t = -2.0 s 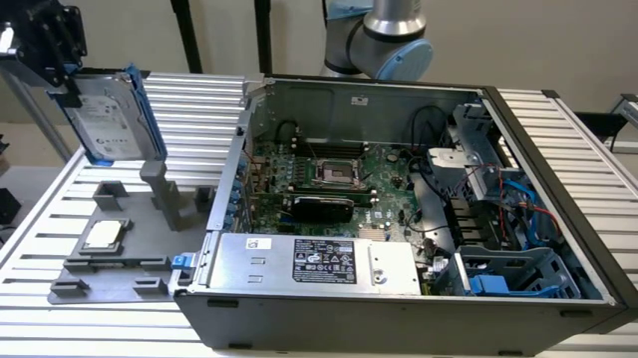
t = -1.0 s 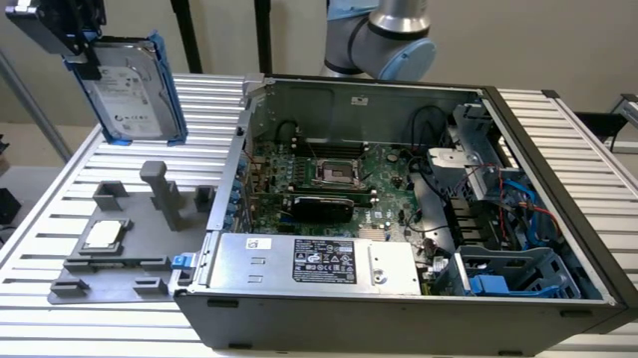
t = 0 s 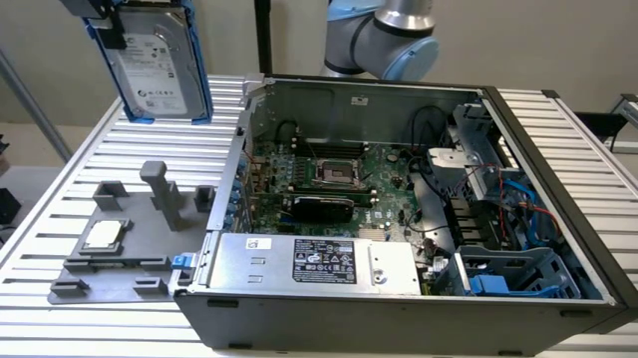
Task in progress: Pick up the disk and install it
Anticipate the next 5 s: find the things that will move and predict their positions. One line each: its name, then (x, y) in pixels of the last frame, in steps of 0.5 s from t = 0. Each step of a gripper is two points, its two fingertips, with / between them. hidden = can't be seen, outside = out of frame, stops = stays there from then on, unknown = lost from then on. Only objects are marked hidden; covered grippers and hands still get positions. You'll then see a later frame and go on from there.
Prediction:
hard disk in blue caddy: (155, 63) (170, 53) (187, 49) (203, 50) (224, 54) (244, 59) (264, 64) (285, 69) (307, 73) (329, 78) (354, 83)
gripper: (124, 36)/(117, 46) (138, 23)/(132, 32) (155, 19)/(150, 29) (174, 23)/(169, 33) (194, 27)/(190, 37) (214, 32)/(210, 42) (234, 36)/(232, 47) (255, 41)/(254, 52) (277, 45)/(276, 57) (299, 50)/(300, 62) (322, 55)/(324, 68)

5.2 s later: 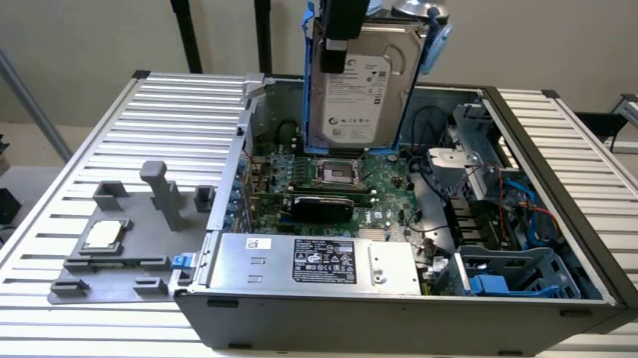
hard disk in blue caddy: (364, 86) (388, 92) (411, 99) (434, 105) (456, 114) (477, 124) (496, 135) (514, 146) (532, 159) (550, 172) (565, 183)
gripper: (331, 57)/(333, 70) (355, 63)/(358, 76) (379, 69)/(383, 82) (400, 76)/(406, 91) (421, 85)/(428, 100) (440, 94)/(448, 110) (457, 106)/(467, 122) (475, 118)/(486, 136) (493, 131)/(505, 151) (518, 143)/(531, 163) (546, 151)/(561, 172)

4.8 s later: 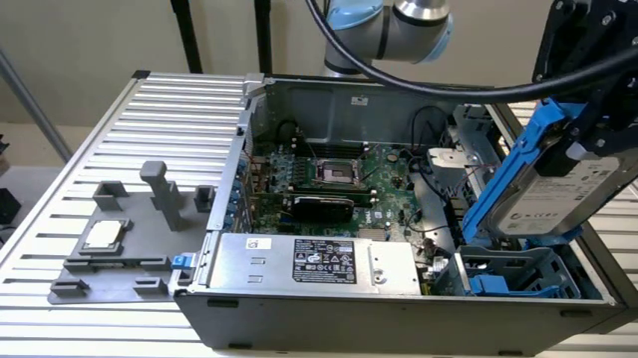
hard disk in blue caddy: (561, 180) (571, 187) (579, 192) (579, 192) (579, 192) (577, 195) (572, 200) (568, 204) (564, 208) (560, 212) (557, 216)
gripper: (535, 148)/(550, 169) (559, 154)/(575, 175) (564, 155)/(580, 176) (564, 155)/(580, 176) (564, 155)/(580, 176) (560, 159)/(576, 180) (554, 166)/(569, 187) (547, 173)/(561, 194) (542, 179)/(556, 199) (539, 183)/(551, 204) (537, 185)/(549, 205)

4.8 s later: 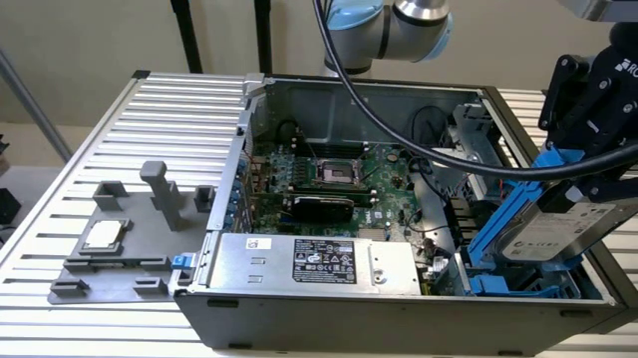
hard disk in blue caddy: (557, 215) (556, 217) (554, 218) (551, 221) (548, 223) (546, 224) (543, 226) (540, 228) (538, 230) (532, 235) (516, 250)
gripper: (538, 184)/(550, 205) (536, 186)/(548, 206) (535, 187)/(546, 208) (532, 190)/(543, 210) (529, 191)/(541, 212) (527, 193)/(538, 214) (524, 194)/(535, 214) (521, 194)/(531, 213) (518, 197)/(528, 216) (515, 200)/(525, 219) (512, 198)/(526, 224)

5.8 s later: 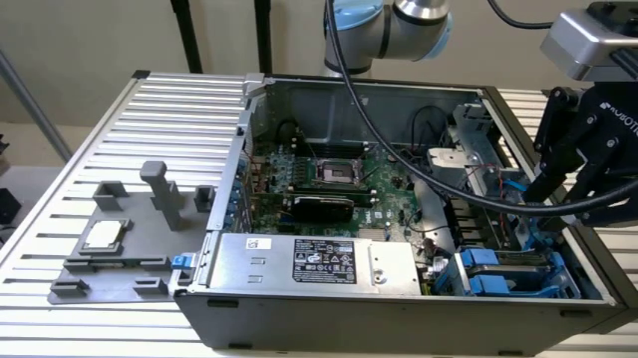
gripper: (533, 198)/(548, 225) (536, 203)/(546, 221) (536, 203)/(547, 221) (536, 203)/(547, 221) (536, 203)/(547, 221) (541, 203)/(552, 221) (557, 207)/(568, 225) (552, 207)/(563, 224) (544, 206)/(554, 222) (544, 211)/(554, 227) (539, 213)/(549, 229)

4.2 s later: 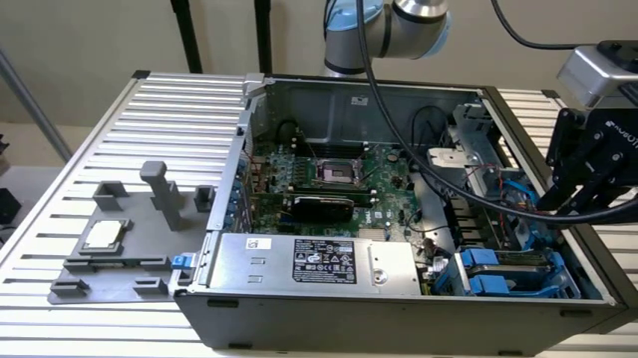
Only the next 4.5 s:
gripper: (545, 208)/(555, 225) (542, 212)/(552, 228) (538, 214)/(548, 230) (533, 213)/(544, 231) (524, 207)/(544, 237) (514, 203)/(539, 241) (507, 205)/(532, 244) (515, 209)/(542, 250) (525, 208)/(554, 250) (542, 209)/(572, 252)

